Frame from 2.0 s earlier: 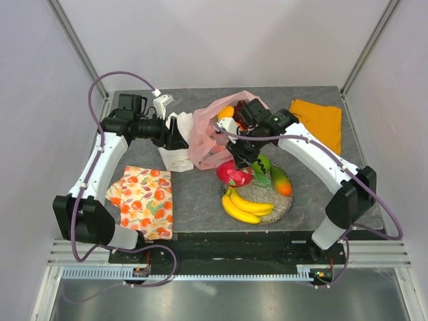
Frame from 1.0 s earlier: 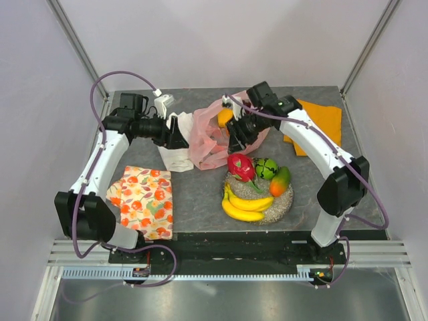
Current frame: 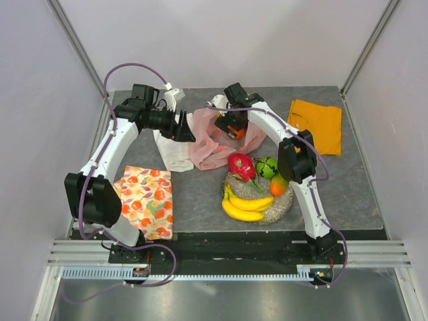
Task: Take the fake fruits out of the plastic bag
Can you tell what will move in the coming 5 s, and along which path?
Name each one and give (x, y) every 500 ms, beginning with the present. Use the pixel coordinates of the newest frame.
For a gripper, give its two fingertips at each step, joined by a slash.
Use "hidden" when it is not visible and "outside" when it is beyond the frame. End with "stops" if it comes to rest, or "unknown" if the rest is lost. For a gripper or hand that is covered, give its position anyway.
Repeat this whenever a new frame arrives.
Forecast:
pink plastic bag: (226, 133) (226, 133) (227, 130) (228, 130) (228, 130) (228, 130) (228, 130) (227, 132) (231, 132) (235, 132) (235, 134)
orange fruit: (235, 131) (233, 130) (244, 134) (277, 192) (277, 203) (277, 209) stops
robot's left gripper: (186, 135)/(195, 139) (186, 135)/(195, 139) (185, 133)/(195, 137) (187, 125)/(196, 130) (186, 128)/(196, 133) (186, 128)/(195, 133) (189, 123)/(198, 128) (222, 123)/(229, 130) (208, 126)/(220, 132) (204, 132)/(216, 138) (195, 140)/(206, 145)
robot's right gripper: (231, 137)/(240, 123) (232, 136)/(239, 125) (246, 142)/(251, 126) (290, 209)/(288, 192) (289, 214)/(283, 198) (286, 216)/(279, 194) (275, 179)/(276, 153) (236, 133)/(248, 116) (257, 131)/(270, 115) (267, 134)/(278, 117) (235, 136)/(237, 125)

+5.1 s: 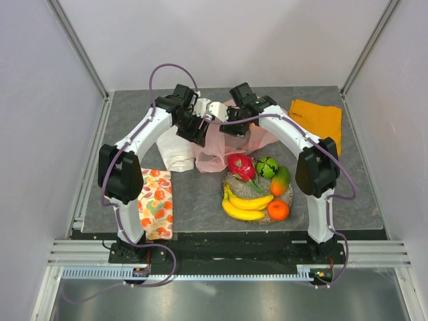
pink plastic bag: (235, 134) (241, 132) (245, 130) (244, 129) (244, 130) (243, 131) (247, 128) (245, 122) (246, 123) (244, 124) (242, 127)
yellow lemon: hidden hidden (258, 126) (259, 124) (259, 124) (260, 122) (266, 112) (250, 160) hidden hidden hidden
robot's left gripper: (194, 141)/(205, 145) (203, 143)/(217, 146) (216, 149)/(216, 149) (216, 147)/(216, 147) (216, 147)/(216, 147) (216, 147)/(216, 147) (217, 142)/(217, 142) (216, 135)/(216, 135) (208, 136)/(208, 136) (203, 138)/(203, 138) (202, 139)/(202, 139)
robot's right gripper: (235, 135)/(237, 124) (261, 140)/(264, 131) (268, 138)/(275, 125) (252, 121)/(261, 111) (249, 125)/(260, 114) (257, 127)/(268, 117) (255, 117)/(266, 106) (244, 168)/(247, 153) (240, 190)/(230, 174) (250, 198)/(233, 188) (255, 177)/(237, 162)

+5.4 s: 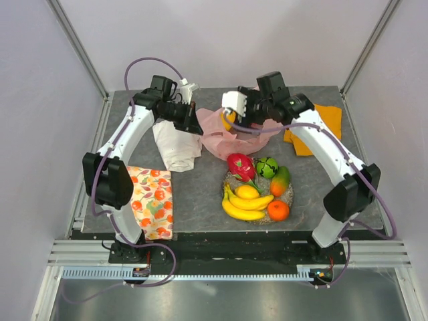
pink plastic bag: (241, 128) (237, 130) (232, 131) (232, 131) (232, 130) (232, 130) (230, 134) (231, 133) (233, 126) stops
yellow bell pepper: (228, 120) (226, 122) (225, 124) (224, 125) (223, 124) (223, 125) (224, 127) (226, 126) (236, 125) (267, 179) (267, 181)
robot's left gripper: (203, 133)/(203, 133) (201, 140)/(201, 140) (199, 148)/(199, 148) (199, 148)/(199, 148) (200, 145)/(200, 145) (201, 142)/(201, 142) (199, 149)/(199, 149) (198, 150)/(198, 150) (200, 137)/(200, 137) stops
robot's right gripper: (242, 128)/(244, 105) (229, 127)/(239, 115) (220, 124)/(233, 113) (218, 127)/(231, 116) (223, 117)/(228, 111) (221, 119)/(232, 109) (218, 134)/(233, 125) (223, 128)/(231, 123) (237, 122)/(244, 113) (272, 186)/(274, 175) (270, 184)/(272, 172)

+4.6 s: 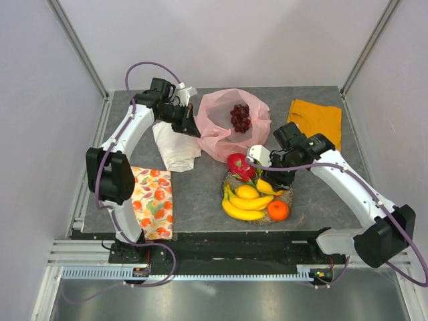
bunch of dark red grapes: (241, 118) (243, 118) (241, 119) hidden (241, 121) (241, 119) (244, 116) (250, 139) (248, 170) (243, 188) (250, 187)
robot's left gripper: (200, 136)/(200, 136) (198, 136)/(198, 136) (199, 138)/(199, 138) (200, 138)/(200, 138) (200, 142)/(200, 142) (201, 139)/(201, 139) (203, 123)/(203, 123) (201, 123)/(201, 123) (198, 126)/(199, 126) (196, 130)/(197, 131) (195, 132)/(195, 132)
robot's right gripper: (274, 189)/(275, 177) (270, 186)/(271, 173) (251, 155)/(256, 133) (235, 135)/(246, 123) (234, 125)/(242, 117) (237, 116)/(238, 115) (240, 103)/(241, 102) (251, 109)/(251, 109) (244, 153)/(244, 153) (237, 173)/(237, 173) (243, 178)/(243, 178)

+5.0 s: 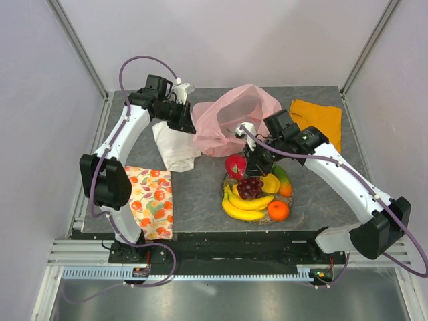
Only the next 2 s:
bunch of dark red grapes: (250, 187) (257, 186) (265, 190) stops
robot's left gripper: (195, 132)/(195, 132) (196, 131)/(196, 131) (198, 130)/(199, 130) (192, 122)/(205, 126) (168, 114)/(185, 125)
robot's right gripper: (244, 175)/(244, 175) (249, 175)/(253, 168) (249, 169)/(257, 157) (263, 127)/(282, 113) (300, 119)/(325, 115)

